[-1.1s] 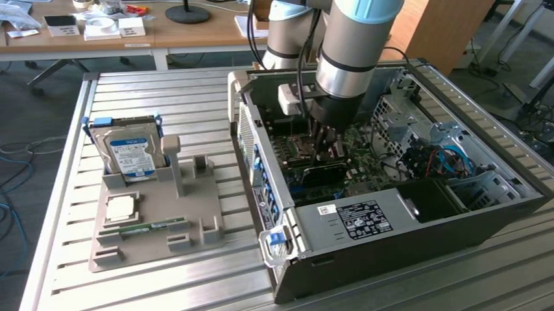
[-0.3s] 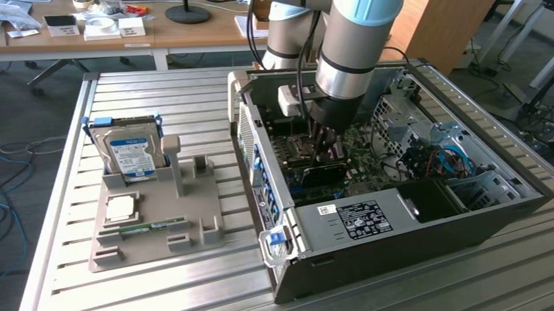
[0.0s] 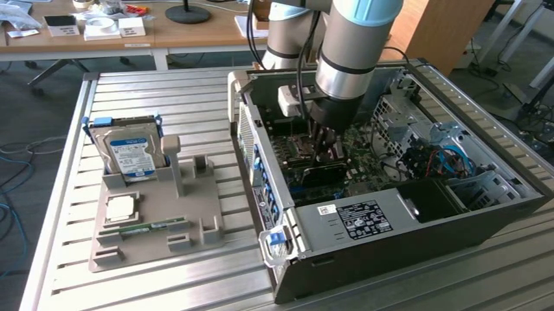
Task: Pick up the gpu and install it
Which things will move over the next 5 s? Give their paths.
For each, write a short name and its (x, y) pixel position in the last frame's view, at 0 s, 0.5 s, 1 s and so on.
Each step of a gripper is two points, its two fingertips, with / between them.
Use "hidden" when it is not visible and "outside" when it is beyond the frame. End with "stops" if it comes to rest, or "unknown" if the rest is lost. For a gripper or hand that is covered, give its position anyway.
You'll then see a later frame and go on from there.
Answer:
gripper: (315, 164)/(315, 164) (315, 164)/(315, 164) (315, 164)/(315, 164) (315, 164)/(315, 165) (315, 164)/(315, 165) (315, 164)/(315, 165) (315, 164)/(315, 164) (316, 160)/(316, 160) (318, 155)/(318, 155) (319, 149)/(320, 149) (321, 144)/(321, 144)

